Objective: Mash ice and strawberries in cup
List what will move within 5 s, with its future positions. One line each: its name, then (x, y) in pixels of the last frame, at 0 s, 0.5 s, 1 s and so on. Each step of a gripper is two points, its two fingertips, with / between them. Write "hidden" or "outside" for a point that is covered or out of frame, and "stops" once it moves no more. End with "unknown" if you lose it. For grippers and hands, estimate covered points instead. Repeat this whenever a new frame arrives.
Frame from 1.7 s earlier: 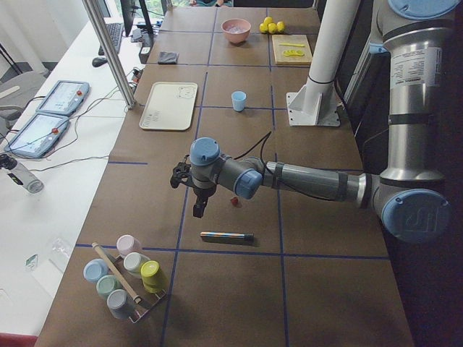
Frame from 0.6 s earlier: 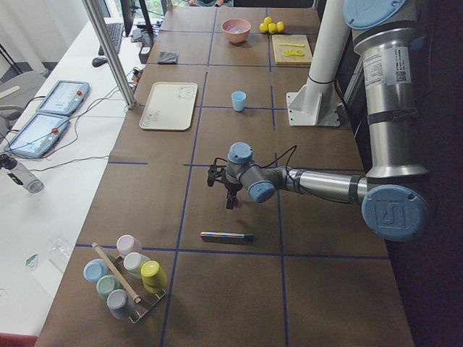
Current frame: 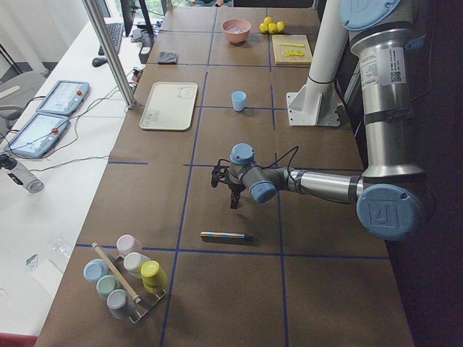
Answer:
robot's left gripper: (233, 208)/(236, 191) (234, 208)/(237, 194) (235, 204)/(236, 198) (232, 185)/(233, 179) (225, 145)/(226, 140) (236, 110)/(236, 106) (237, 99)/(236, 95) (240, 96)/(239, 92) (241, 97)/(241, 93) (240, 97)/(239, 93) (238, 100)/(235, 89)

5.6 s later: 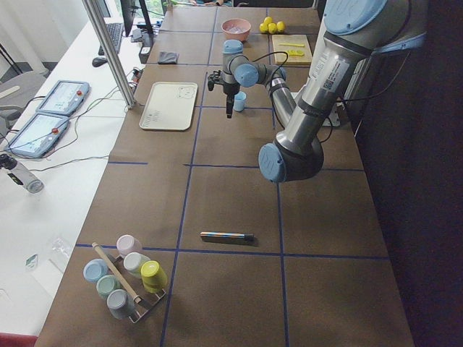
steel muddler with black tip: (227, 236) (227, 236) (227, 236) (227, 236) (227, 236) (227, 236) (227, 236) (227, 236) (227, 236) (227, 235) (222, 225)
robot's left gripper: (230, 118)/(231, 106) (215, 158)/(221, 144) (205, 207)/(213, 189) (206, 230)/(213, 211) (212, 239)/(218, 220) (213, 243)/(216, 225) (213, 242)/(216, 226) (213, 243)/(216, 226) (214, 244)/(217, 228) (215, 243)/(217, 230) (212, 233)/(213, 227)

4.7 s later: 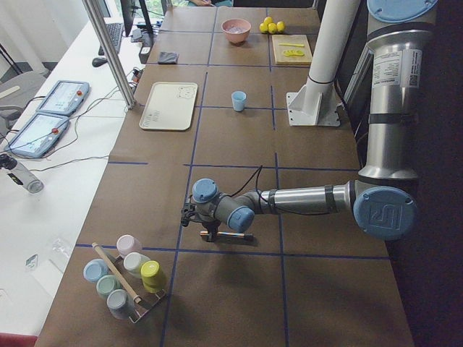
steel muddler with black tip: (226, 235) (218, 215) (204, 186) (197, 153) (198, 121) (200, 89) (214, 83) (229, 77) (236, 77) (236, 83) (236, 89)
robot's left gripper: (215, 239)/(216, 233) (207, 222)/(208, 216) (193, 186)/(195, 181) (179, 150)/(184, 145) (183, 108)/(188, 105) (195, 75)/(201, 73) (220, 58)/(225, 56) (232, 63)/(237, 62) (231, 69)/(236, 67) (230, 76)/(235, 74) (232, 81)/(237, 79)

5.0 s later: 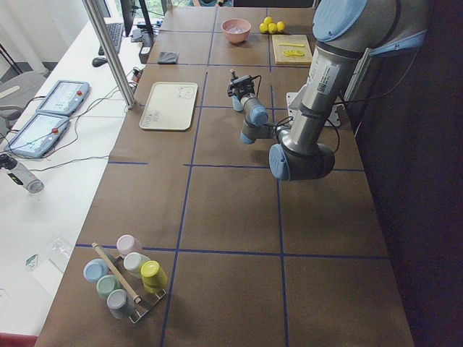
steel muddler with black tip: (236, 89) (233, 81) (231, 74) (229, 66) (232, 90) (234, 119) (230, 158) (229, 183) (229, 208) (228, 231) (228, 231)
robot's left gripper: (232, 81)/(237, 79) (232, 77)/(236, 75) (225, 68)/(230, 65) (222, 59)/(226, 56) (226, 79)/(230, 77) (223, 115)/(226, 112) (217, 161)/(219, 157) (216, 195)/(217, 190) (217, 220)/(218, 215) (216, 234)/(217, 229) (209, 239)/(213, 222)

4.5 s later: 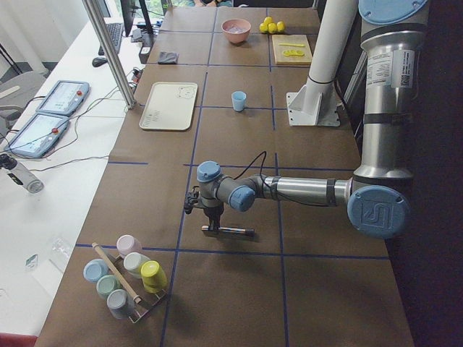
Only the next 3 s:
robot's left gripper: (216, 234)/(217, 228) (210, 239)/(214, 223) (196, 242)/(203, 220) (197, 248)/(203, 223) (208, 254)/(213, 227) (211, 261)/(215, 234) (211, 262)/(215, 235)

